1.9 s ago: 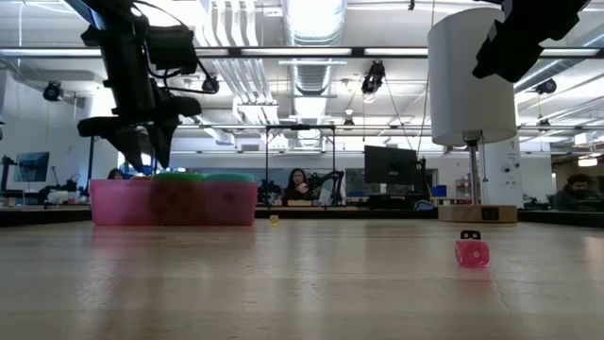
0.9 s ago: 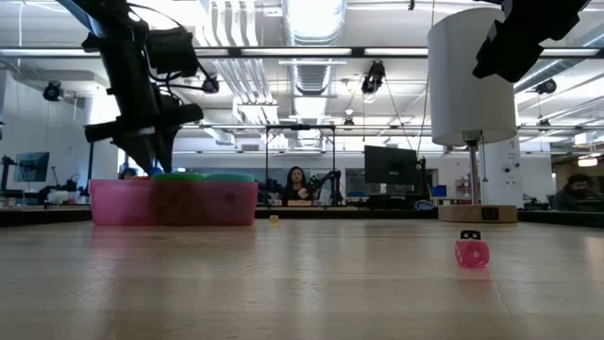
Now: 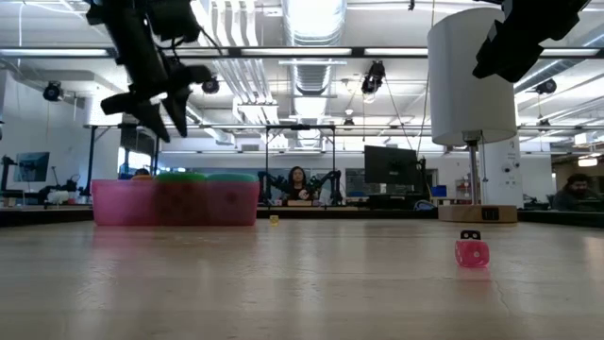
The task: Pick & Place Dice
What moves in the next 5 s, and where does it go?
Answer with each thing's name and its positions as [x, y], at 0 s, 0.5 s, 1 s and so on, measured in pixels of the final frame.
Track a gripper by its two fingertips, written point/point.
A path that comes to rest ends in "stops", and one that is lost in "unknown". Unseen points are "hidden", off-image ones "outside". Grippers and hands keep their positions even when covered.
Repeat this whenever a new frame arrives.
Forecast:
black die: [470, 240] [470, 240] [470, 240] [468, 240] [456, 239] [426, 237] stops
robot's left gripper: [168, 143]/[184, 138] [192, 116]/[205, 107] [195, 104]/[208, 89] [198, 102]/[211, 87] [199, 101]/[210, 88] [199, 100]/[209, 89] [199, 101]/[210, 88] [204, 98]/[214, 83] [208, 94]/[217, 80] stops
robot's right gripper: [480, 71]/[477, 76] [490, 72]/[487, 77] [548, 165]/[540, 169] [539, 226]/[529, 229] [475, 246]/[469, 248] [410, 237]/[407, 238] [395, 219]/[393, 220] [445, 135]/[441, 139] [552, 165]/[543, 169] [560, 246]/[552, 248] [480, 230]/[475, 232]

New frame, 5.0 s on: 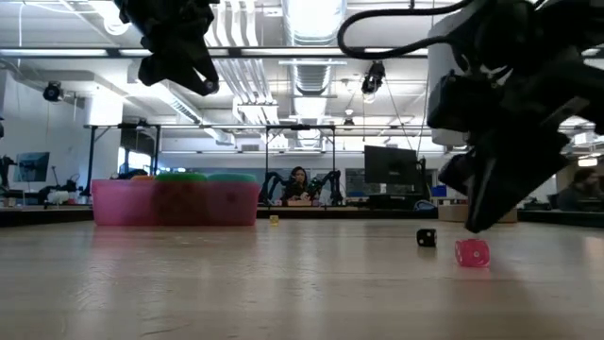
black die: [426, 237] [408, 238] [365, 235] [360, 234] stops
robot's left gripper: [208, 94]/[216, 81] [206, 96]/[214, 82] [206, 95]/[213, 82] [209, 92]/[214, 81] [248, 82]/[248, 70] [306, 106]/[308, 92] [345, 189]/[357, 177] [345, 237]/[363, 232] [352, 236]/[373, 229] [353, 233]/[365, 231] [355, 234]/[361, 233]
robot's right gripper: [480, 230]/[475, 232] [433, 248]/[429, 250] [361, 246]/[358, 247] [419, 180]/[414, 183] [466, 54]/[460, 61] [493, 13]/[486, 21] [516, 30]/[509, 37] [520, 35]/[512, 41] stops

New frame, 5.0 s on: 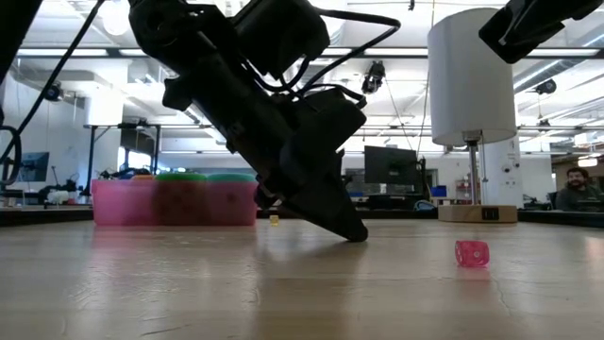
black die: [359, 234] [359, 234] [343, 141] [259, 87] [189, 112] [155, 159] hidden hidden hidden hidden hidden
robot's left gripper: [355, 234]/[361, 233] [356, 232]/[360, 232] [343, 143]/[348, 140] [257, 76]/[261, 74] [183, 112]/[188, 111] [147, 164]/[152, 164] [146, 173]/[161, 172] [151, 152]/[171, 148] [182, 107]/[197, 92] [177, 94]/[185, 75] [175, 94]/[181, 78]
robot's right gripper: [517, 35]/[510, 41] [512, 37]/[505, 43] [511, 36]/[504, 42] [508, 34]/[501, 40] [503, 33]/[497, 39] [498, 34]/[492, 39] [498, 33]/[492, 39] [495, 30]/[489, 36] [548, 96]/[538, 102] [563, 173]/[549, 180] [526, 246]/[511, 249]

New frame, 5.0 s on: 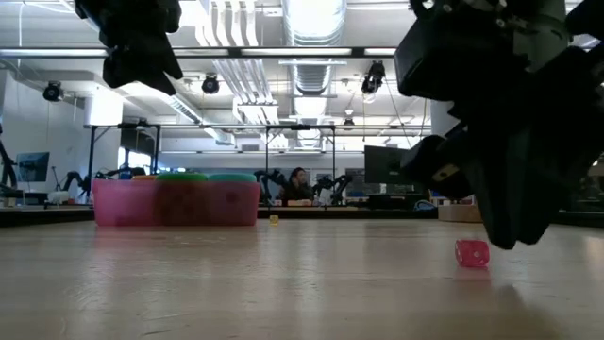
pink die: [472, 253] [415, 248] [383, 245] stops
robot's left gripper: [175, 94]/[181, 78] [173, 92]/[177, 77] [173, 91]/[177, 77] [178, 86]/[181, 70] [188, 55]/[184, 32] [223, 36]/[214, 1] [299, 83]/[297, 61] [353, 144]/[364, 129] [376, 203]/[374, 202] [386, 225]/[378, 229] [397, 240]/[393, 244]
robot's right gripper: [526, 246]/[511, 249] [456, 258]/[445, 259] [353, 222]/[349, 223] [348, 132]/[344, 135] [432, 76]/[426, 82] [466, 11]/[460, 18] outside outside outside stops

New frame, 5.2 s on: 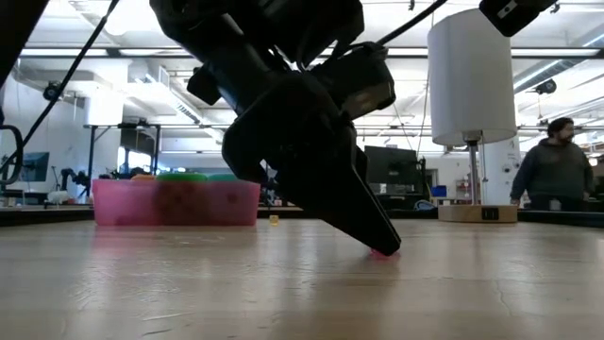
pink die: [383, 245] [383, 245] [368, 216] [348, 180] [281, 75] [188, 89] [171, 118] [154, 147] [144, 164] [152, 168] hidden
robot's left gripper: [396, 241]/[393, 245] [395, 241]/[393, 245] [389, 246]/[388, 247] [356, 180]/[355, 180] [286, 77]/[289, 74] [193, 91]/[198, 90] [141, 145]/[147, 145] [142, 164]/[153, 163] [142, 168]/[163, 165] [153, 166]/[178, 162] [157, 184]/[183, 177]

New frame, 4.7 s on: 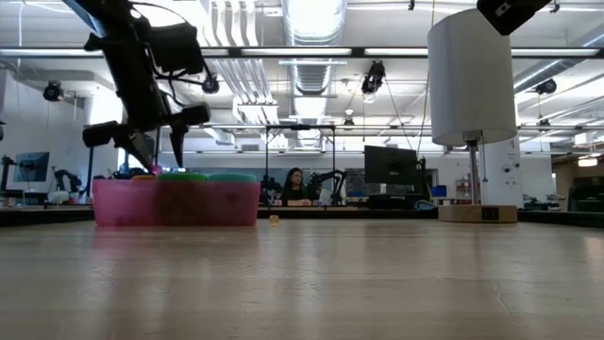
robot's left gripper: [156, 172]/[181, 167] [156, 180]/[183, 172] [139, 167]/[169, 158] [165, 137]/[187, 127] [141, 146]/[156, 142] [108, 186]/[121, 185] [101, 187]/[116, 186] [112, 170]/[126, 169] [202, 104]/[210, 98] [276, 109]/[279, 105] [283, 162]/[285, 161]
robot's right gripper: outside outside/[508, 0] outside outside/[504, 1] outside/[504, 0] outside/[500, 3] outside/[500, 3] outside/[499, 4] [498, 6]/[492, 12] [496, 13]/[491, 19] [497, 13]/[491, 19]

